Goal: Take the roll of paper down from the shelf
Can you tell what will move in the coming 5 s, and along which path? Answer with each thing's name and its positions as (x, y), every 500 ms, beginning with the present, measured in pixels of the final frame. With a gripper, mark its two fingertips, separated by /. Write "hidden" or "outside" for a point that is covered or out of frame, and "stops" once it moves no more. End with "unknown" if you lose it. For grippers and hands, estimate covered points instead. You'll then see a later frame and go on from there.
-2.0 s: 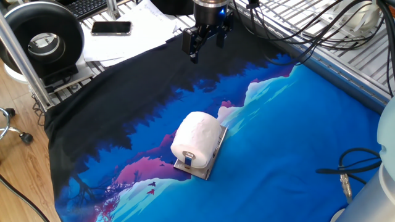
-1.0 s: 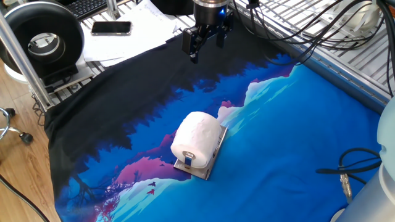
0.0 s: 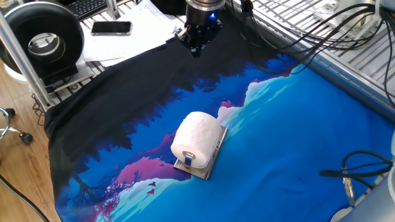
gripper: (194, 56)/(194, 56) (185, 65)/(192, 59) (182, 81)/(190, 58) (193, 85)/(186, 61) (197, 82)/(178, 61) (196, 89)/(168, 72) (208, 100)/(178, 86) (211, 111)/(182, 97) (209, 111)/(183, 97) (209, 110)/(183, 96) (218, 112)/(188, 99)

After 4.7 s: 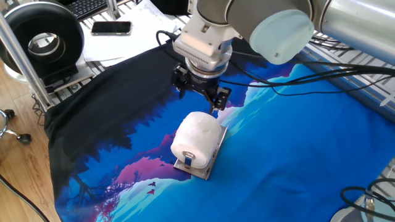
white toilet paper roll: (196, 139) (196, 139) (196, 139) (196, 140) (196, 141) (195, 142) (195, 143) (196, 145) (199, 142) (202, 134) (212, 122)
gripper: (210, 111)/(183, 97) (220, 114)/(190, 101) (218, 119)/(188, 108) (216, 130)/(186, 119) (220, 137)/(190, 127) (216, 136)/(185, 126) (213, 136)/(183, 126) (214, 142)/(187, 134) (219, 138)/(192, 131) (223, 128)/(196, 122) (233, 115)/(206, 110)

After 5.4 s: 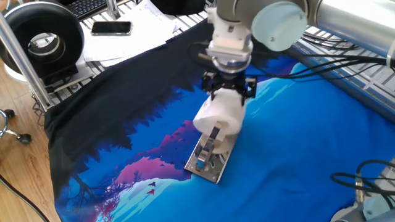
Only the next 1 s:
white toilet paper roll: (220, 112) (226, 104) (233, 95)
gripper: (242, 103)/(215, 99) (256, 86)/(227, 80) (251, 88)/(231, 80)

